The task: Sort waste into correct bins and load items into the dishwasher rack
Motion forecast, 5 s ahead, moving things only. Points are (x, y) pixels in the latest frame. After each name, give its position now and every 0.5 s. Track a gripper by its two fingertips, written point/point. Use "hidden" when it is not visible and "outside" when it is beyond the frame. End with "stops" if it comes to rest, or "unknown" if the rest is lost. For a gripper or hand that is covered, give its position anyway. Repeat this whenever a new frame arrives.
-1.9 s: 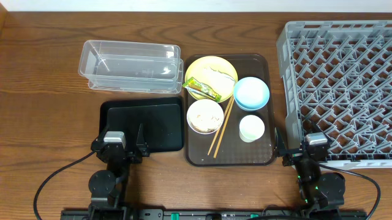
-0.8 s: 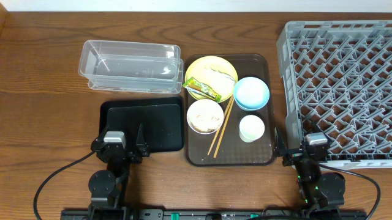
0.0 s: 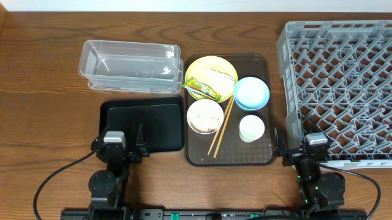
robot's left gripper: (111, 127)/(141, 126) (110, 128)/(141, 126) (117, 119)/(148, 116) (126, 102)/(154, 96) (170, 67)/(194, 65) (189, 85)/(211, 81) (190, 93)/(209, 86) (191, 94)/(210, 86) (194, 92)/(210, 85) (195, 91)/(204, 87) (199, 88)/(199, 88)
robot's right gripper: (277, 128)/(310, 123) (280, 127)/(313, 123) (280, 116)/(314, 114) stops

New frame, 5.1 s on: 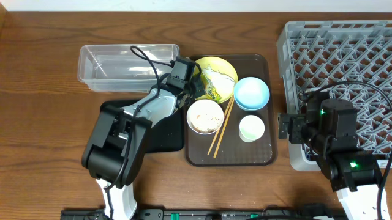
green snack wrapper: (208, 86) (201, 68) (150, 53) (140, 70) (140, 71) (140, 71) (140, 71) (140, 71) (140, 71) hidden (134, 73)
crumpled white napkin: (219, 79) (219, 79) (219, 79) (219, 79) (219, 79) (219, 79) (219, 79) hidden (167, 50) hidden (140, 68)
robot's left gripper: (199, 88)/(199, 87) (193, 65)/(193, 64) (136, 52)/(139, 50) (148, 68)/(159, 65) (189, 45)/(208, 54) (210, 65)/(227, 77) (219, 81)/(220, 82) (202, 64)/(203, 64) (134, 52)/(144, 49) (163, 86)/(181, 83) (209, 106)/(225, 109)

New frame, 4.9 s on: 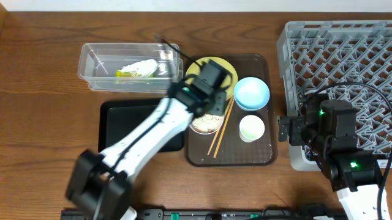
white bowl: (205, 116) (205, 116) (205, 116) (206, 117) (189, 112) (158, 123) (159, 125) (154, 119) (149, 117) stops
rice food scraps: (205, 120) hidden hidden hidden hidden (154, 127) (147, 134) stops
robot's left gripper: (204, 102)/(221, 104) (218, 118)/(230, 121) (220, 123)/(226, 124) (221, 125)/(222, 125) (201, 115)/(202, 115) (173, 121)/(173, 120) (164, 119)/(164, 119) (155, 108)/(155, 108) (146, 104)/(146, 103) stops

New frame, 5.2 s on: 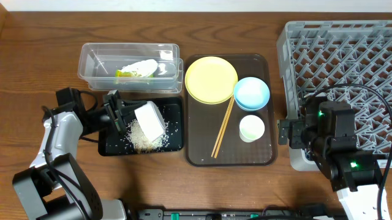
white bowl: (150, 121) (147, 111) (177, 109) (201, 113) (206, 116) stops
white cup: (251, 128) (251, 128) (251, 128) (251, 128) (251, 128) (251, 128) (250, 127) (243, 114) (231, 90) (237, 102) (238, 106)
robot's left gripper: (146, 103)/(146, 103) (143, 96)/(143, 96) (189, 104)/(189, 103) (222, 117)/(223, 117) (219, 118)/(227, 120) (231, 110)/(241, 114) (239, 128)/(244, 130) (233, 112)/(234, 112) (221, 88)/(221, 88) (230, 104)/(230, 104) (230, 106)/(230, 106)
robot's right gripper: (279, 122)/(312, 121) (279, 122)/(312, 121) (279, 122)/(312, 121) (279, 122)/(312, 121) (279, 123)/(312, 121) (279, 122)/(312, 121) (279, 122)/(312, 121) (279, 116)/(312, 114) (245, 120)/(266, 103) (234, 118)/(241, 91) (235, 119)/(239, 97)

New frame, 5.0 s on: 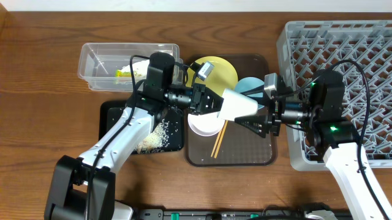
white cup: (238, 106) (244, 101) (283, 94) (318, 102) (339, 118) (351, 129) (350, 130) hidden (350, 130) hidden hidden
light blue bowl: (251, 94) (251, 94) (251, 94) (251, 94) (251, 94) (251, 94) (251, 94) (251, 94) (251, 94) (275, 75) (306, 50)
robot's left gripper: (230, 106)/(230, 106) (227, 103)/(230, 101) (190, 107)/(199, 105) (165, 98)/(177, 97) (164, 101)/(175, 99) (164, 101)/(175, 99) (145, 119)/(157, 116) (128, 122)/(143, 115) stops
robot's right gripper: (235, 118)/(239, 97) (237, 112)/(245, 97) (276, 103)/(293, 98) (331, 107)/(352, 112) (345, 121)/(365, 130) (339, 117)/(368, 132) (320, 82)/(343, 90) (267, 81)/(282, 80) (268, 96)/(270, 96) (279, 79)/(279, 79) (339, 17)/(339, 17)

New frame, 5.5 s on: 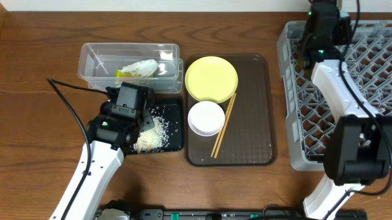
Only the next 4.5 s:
white bowl: (206, 118) (206, 118) (206, 118) (207, 118) (207, 118) (209, 118) (239, 104) (307, 70) (375, 35) (367, 46)
light blue bowl: (336, 26) (320, 42) (308, 52) hidden (304, 54) stops
robot's right gripper: (348, 25)/(348, 25) (327, 44)/(327, 44) (296, 65)/(315, 61) (235, 96)/(251, 91) (222, 115)/(229, 113) (225, 115)/(225, 115) (259, 78)/(259, 78) (366, 32)/(366, 32) (386, 36)/(386, 36) (373, 49)/(373, 49)

